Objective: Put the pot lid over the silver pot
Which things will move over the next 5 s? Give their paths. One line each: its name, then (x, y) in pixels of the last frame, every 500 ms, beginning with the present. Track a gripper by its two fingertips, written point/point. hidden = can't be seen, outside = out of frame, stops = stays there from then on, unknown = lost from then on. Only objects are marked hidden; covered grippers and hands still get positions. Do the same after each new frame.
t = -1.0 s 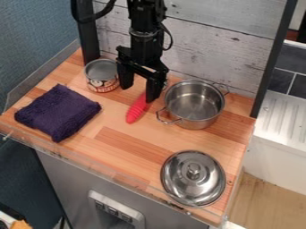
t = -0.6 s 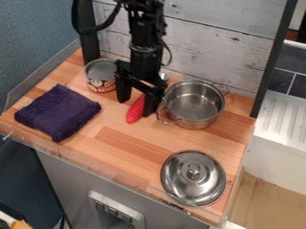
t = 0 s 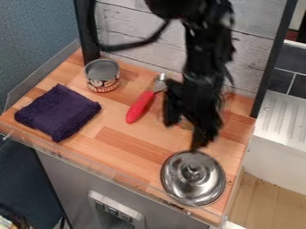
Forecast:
silver pot lid: (193, 178) (193, 178) (191, 179) (191, 179) (191, 179) (188, 176) (180, 170) (200, 120) (205, 104) (207, 96) (200, 94)
black robot gripper: (169, 126)/(197, 149) (187, 158)/(211, 180) (191, 167)/(204, 181) (175, 157)/(199, 182) (179, 166)/(197, 185) (185, 166)/(195, 175) (177, 160)/(187, 169) (196, 110)/(206, 117) (204, 94)/(215, 100) (205, 87)/(215, 93) (197, 85)/(207, 91)

